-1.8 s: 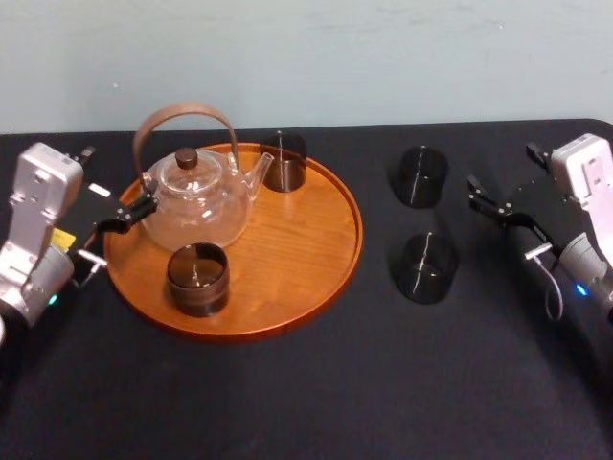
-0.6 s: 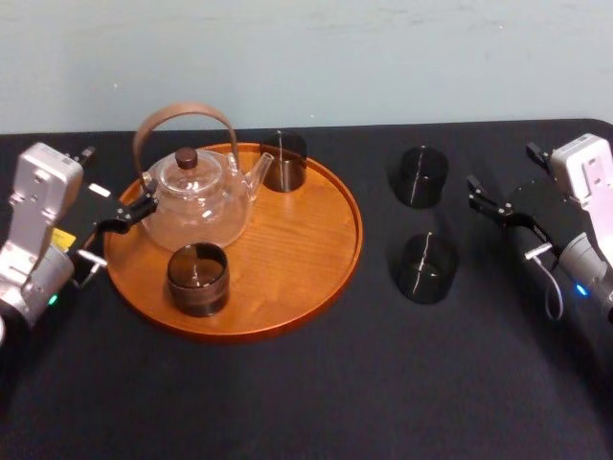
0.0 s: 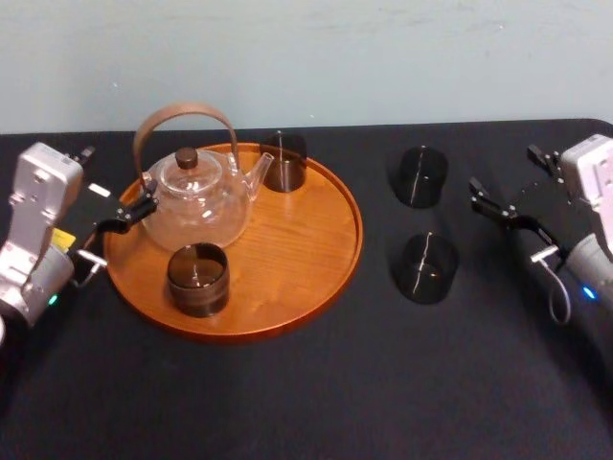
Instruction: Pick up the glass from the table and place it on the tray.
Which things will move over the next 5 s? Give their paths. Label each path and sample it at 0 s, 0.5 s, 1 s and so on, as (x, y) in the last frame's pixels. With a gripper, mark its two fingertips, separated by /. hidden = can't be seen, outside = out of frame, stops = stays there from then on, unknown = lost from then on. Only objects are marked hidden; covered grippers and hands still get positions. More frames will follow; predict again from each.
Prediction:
smoky glass cup: (427, 268) (427, 268) (427, 268) (427, 268) (427, 268) (426, 268) (425, 266) (423, 261) (423, 260) (420, 249) (384, 210)
robot's right gripper: (475, 184)/(529, 156) (482, 206)/(537, 173) (465, 267)/(517, 231) (431, 296)/(479, 256) (422, 297)/(469, 259) (420, 296)/(466, 259) (410, 285)/(454, 250) (395, 267)/(438, 234) (397, 267)/(438, 236) (391, 257)/(431, 226) (355, 222)/(395, 186)

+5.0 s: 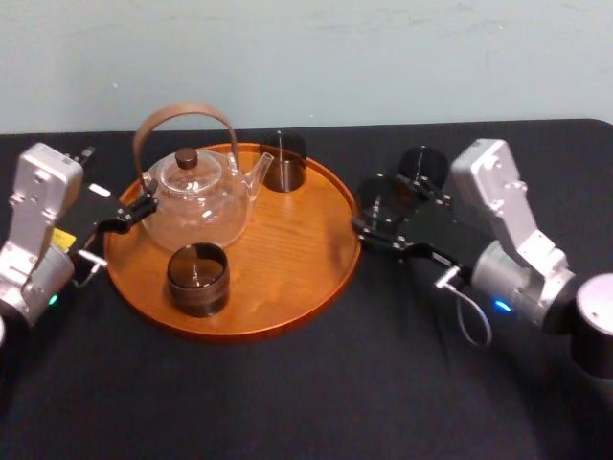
smoky glass cup: (384, 210) (325, 208) (296, 225) (275, 246) (274, 254) (272, 260) (272, 264) stops
robot's right gripper: (355, 222)/(395, 186) (295, 223)/(333, 184) (263, 241)/(300, 201) (251, 262)/(286, 221) (249, 270)/(284, 229) (247, 275)/(281, 235) (248, 275)/(282, 234) (249, 279)/(285, 236) (262, 293)/(298, 250) (274, 300)/(310, 258) (306, 303)/(344, 261)

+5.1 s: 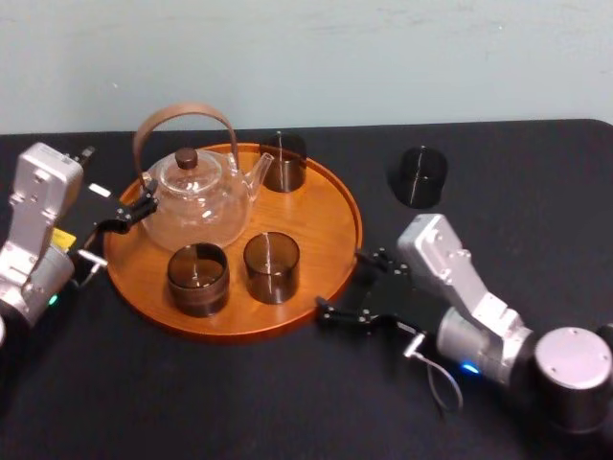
robot's right gripper: (318, 302)/(356, 260) (374, 284)/(416, 247) (421, 245)/(467, 216) (438, 210)/(485, 185) (432, 198)/(478, 174) (419, 192)/(464, 168) (415, 185)/(459, 161) (409, 177)/(452, 154) (400, 174)/(443, 152) stops

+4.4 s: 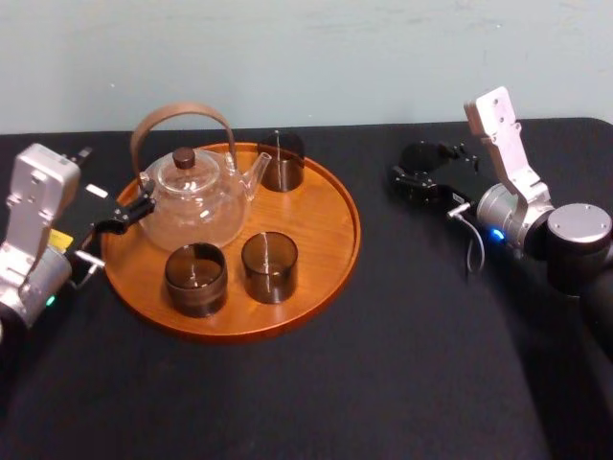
smoky glass cup: (420, 173) (420, 173) (420, 173) (419, 173) (412, 173) (405, 172) (400, 172) (396, 172) (393, 170) (388, 168) (380, 168)
robot's right gripper: (400, 173)/(442, 152) (401, 172)/(441, 153) (402, 172)/(441, 153) (400, 173)/(439, 154) (395, 171)/(434, 150) (385, 173)/(425, 149) (380, 176)/(420, 149) (375, 176)/(415, 147) (371, 175)/(411, 145) (369, 172)/(409, 140) (364, 174)/(403, 141)

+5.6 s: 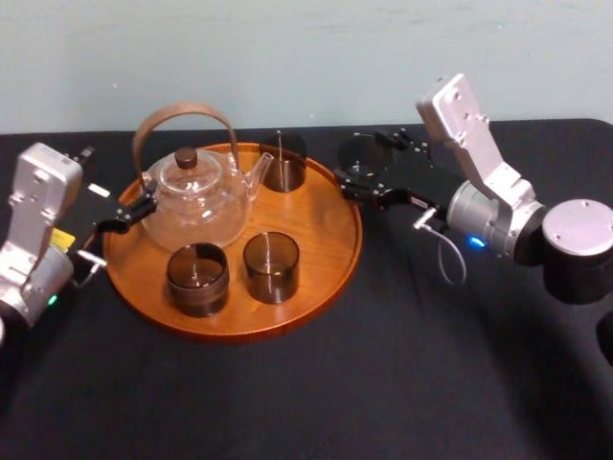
smoky glass cup: (363, 169) (339, 173) (329, 178) (320, 191) (317, 194) (315, 197) (313, 200) (315, 203) stops
robot's right gripper: (339, 175)/(378, 140) (317, 181)/(355, 146) (305, 186)/(342, 151) (300, 197)/(336, 164) (294, 206)/(329, 172) (293, 206)/(328, 172) (294, 206)/(329, 172) (292, 208)/(330, 171) (300, 215)/(337, 176) (318, 224)/(355, 186) (363, 219)/(404, 183)

